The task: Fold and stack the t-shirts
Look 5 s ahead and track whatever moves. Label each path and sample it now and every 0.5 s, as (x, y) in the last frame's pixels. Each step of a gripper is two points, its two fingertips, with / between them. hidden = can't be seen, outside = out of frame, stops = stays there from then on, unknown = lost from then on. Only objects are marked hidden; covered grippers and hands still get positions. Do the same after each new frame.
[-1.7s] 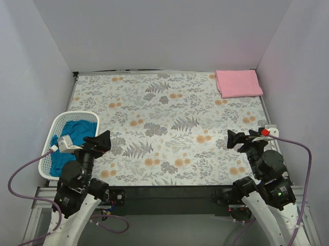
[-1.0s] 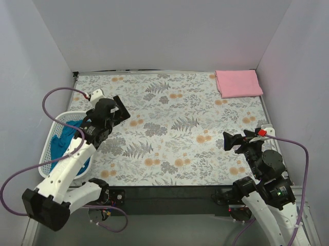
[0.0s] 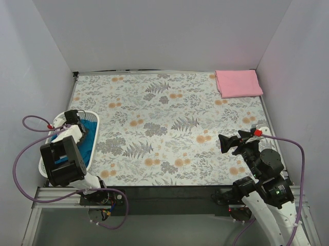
teal t-shirt: (75, 143) (82, 122) (115, 95) (166, 110) (180, 137) (180, 137) (180, 137) (175, 139) (169, 138) (167, 131) (166, 131)
robot's left gripper: (76, 147)/(83, 137) (75, 136)/(75, 135) (111, 70)/(113, 69) (139, 100)/(152, 101) (138, 138)/(150, 137) (156, 163)/(163, 162) (166, 162)/(171, 162) (153, 160)/(154, 160) (130, 148)/(131, 147) (115, 127)/(117, 127) (126, 123)/(133, 122)
robot's right gripper: (219, 134)/(237, 130) (219, 134)/(236, 130) (218, 134)/(235, 130) (217, 134)/(234, 130) (205, 142)/(219, 140) (201, 148)/(212, 146) (199, 148)/(211, 147) (195, 151)/(206, 149) (201, 133)/(210, 137) (220, 119)/(230, 126) (199, 124)/(207, 124)

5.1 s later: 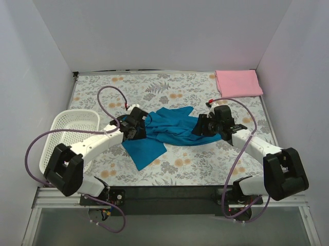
teal t-shirt: (166, 131) (164, 132) (174, 131) (178, 130) stops
robot's left gripper: (136, 136)/(143, 135) (137, 149)/(142, 148) (129, 148)/(135, 147) (129, 144)/(136, 143) (129, 144)/(136, 142) (129, 144)/(136, 142) (129, 144)/(136, 142) (125, 147)/(136, 143) (122, 159)/(129, 156) (123, 165)/(128, 163) (127, 164)/(128, 163)
robot's right gripper: (192, 131)/(199, 131) (203, 133)/(210, 134) (216, 129)/(225, 131) (187, 144)/(194, 141) (182, 148)/(189, 144) (185, 148)/(189, 146) (187, 147)/(188, 147) (192, 150)/(192, 150) (195, 150)/(195, 150) stops

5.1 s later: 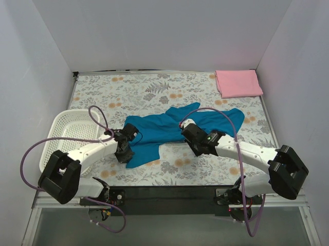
teal t-shirt: (178, 130) (176, 112) (174, 85) (173, 119) (172, 153) (173, 153) (174, 148) stops
robot's left gripper: (127, 161)/(128, 161) (107, 83)/(108, 82) (65, 55)/(66, 54) (27, 51)/(29, 50) (117, 98)/(118, 98) (125, 96)/(126, 96) (127, 90)/(128, 89) (128, 95)/(134, 92) (125, 99)/(134, 95) (125, 152)/(128, 150) (121, 153)/(123, 152)
robot's right gripper: (198, 148)/(198, 148) (232, 96)/(232, 96) (280, 81)/(280, 81) (291, 81)/(291, 81) (232, 109)/(232, 109) (230, 106)/(230, 106) (230, 100)/(230, 100) (230, 100)/(236, 98) (206, 107)/(212, 106) (197, 138)/(202, 137) (201, 142)/(207, 142)

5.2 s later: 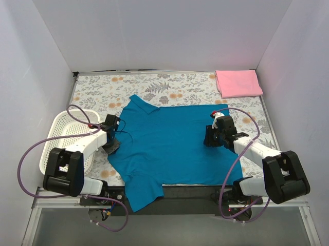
robot's left gripper: (113, 153)/(114, 151) (109, 147)/(112, 145) (107, 142)/(114, 139) (115, 129)/(124, 123) (123, 124)/(130, 120) (124, 119)/(130, 115) (123, 113)/(130, 109) (122, 121)/(129, 117) (119, 129)/(126, 125) (118, 113)/(124, 110) (119, 114)/(125, 112)
robot's right gripper: (204, 142)/(209, 142) (206, 141)/(212, 141) (209, 139)/(215, 139) (214, 128)/(221, 128) (212, 125)/(218, 125) (213, 122)/(218, 122) (212, 110)/(217, 110) (211, 121)/(216, 122) (211, 127)/(216, 127) (209, 124)/(214, 124) (209, 123)/(214, 123)

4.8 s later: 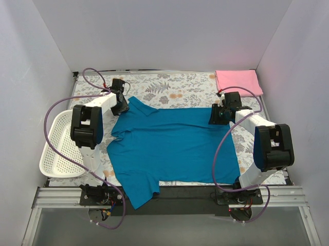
robot's left gripper: (119, 114)/(125, 112) (119, 109)/(124, 107) (120, 114)/(125, 112) (121, 114)/(123, 113) (121, 113)/(122, 113) (121, 113)/(122, 113) (122, 111)/(123, 110) (123, 105)/(124, 105) (122, 105)/(123, 105) (121, 106)/(122, 106) (118, 109)/(119, 108)
robot's right gripper: (209, 123)/(214, 123) (209, 123)/(214, 123) (209, 123)/(214, 123) (214, 113)/(220, 113) (223, 108)/(230, 109) (221, 107)/(227, 107) (223, 105)/(223, 105) (227, 99)/(227, 99) (229, 98)/(229, 98) (232, 101)/(232, 101) (234, 105)/(234, 105)

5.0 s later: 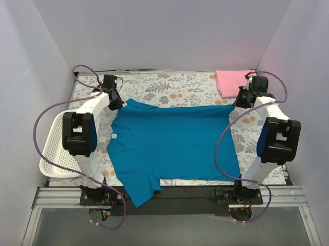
teal t-shirt: (171, 146) (170, 149) (170, 152) stops
robot's left gripper: (119, 108)/(120, 107) (117, 117)/(118, 116) (117, 123)/(118, 123) (117, 129)/(118, 128) (117, 128)/(118, 127) (116, 126)/(117, 125) (115, 117)/(116, 117) (114, 129)/(115, 129) (111, 129)/(117, 126) (108, 133)/(117, 126) (108, 133)/(119, 126)
robot's right gripper: (234, 104)/(234, 104) (235, 113)/(235, 113) (235, 121)/(235, 121) (233, 129)/(233, 129) (233, 129)/(233, 129) (232, 129)/(232, 129) (233, 124)/(233, 124) (232, 130)/(232, 130) (228, 128)/(230, 129) (170, 113)/(173, 111) (141, 126)/(143, 123)

